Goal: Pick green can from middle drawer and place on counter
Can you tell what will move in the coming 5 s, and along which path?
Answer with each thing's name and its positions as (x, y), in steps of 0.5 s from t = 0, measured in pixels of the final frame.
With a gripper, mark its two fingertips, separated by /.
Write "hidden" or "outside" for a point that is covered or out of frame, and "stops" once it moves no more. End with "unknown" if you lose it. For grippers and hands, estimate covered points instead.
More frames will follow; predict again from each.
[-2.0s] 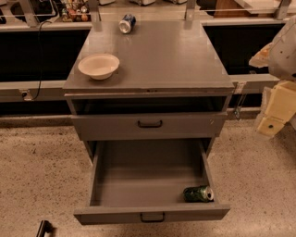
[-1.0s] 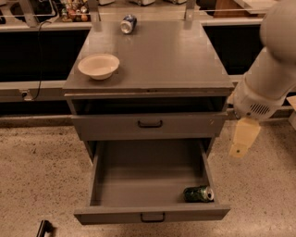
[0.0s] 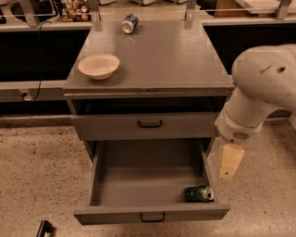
robot gripper: (223, 180)/(214, 123) (219, 186)/(211, 133) (215, 193)/(209, 143) (214, 196)/(208, 149) (218, 193)/(211, 149) (221, 192)/(216, 144) (221, 193)/(216, 147) (216, 197)/(210, 151) (211, 200)/(203, 154) (207, 200)/(196, 156) (203, 199)/(191, 160)

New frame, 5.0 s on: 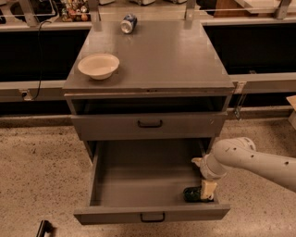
green can: (198, 194) (196, 194) (193, 196) (192, 193) (189, 191) (187, 190) (185, 190) (185, 190) (185, 191) (185, 192) (182, 192)
robot gripper: (203, 199)/(191, 160) (202, 199)/(189, 161) (201, 199)/(189, 162) (201, 198)/(189, 163) (200, 197)/(188, 164) (199, 197)/(187, 169) (197, 196)/(186, 173) (203, 202)/(183, 167) (203, 202)/(180, 166) (203, 202)/(173, 171) (197, 200)/(170, 180)

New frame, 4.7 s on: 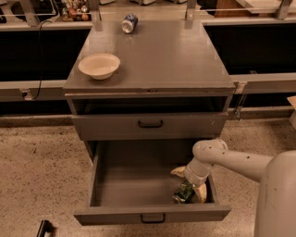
green can: (185, 192) (181, 192) (179, 193) (182, 188) (187, 181) (190, 173) (189, 163) (187, 144) (183, 116) (183, 89) (183, 62)
robot gripper: (203, 202)/(171, 173) (193, 199)/(169, 183) (189, 199)/(170, 189) (192, 194)/(172, 182) (197, 187)/(175, 174) (201, 178)/(177, 165) (201, 168)/(174, 156) (199, 150)/(172, 139) (195, 122)/(169, 114) (194, 95)/(169, 87) (194, 69)/(169, 60)

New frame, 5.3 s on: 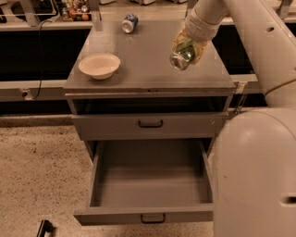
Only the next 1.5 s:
green can: (184, 54) (183, 55) (181, 59) (179, 63)
robot gripper: (194, 63)/(173, 49) (191, 66)/(175, 48) (188, 71)/(175, 52) (186, 75)/(173, 56)

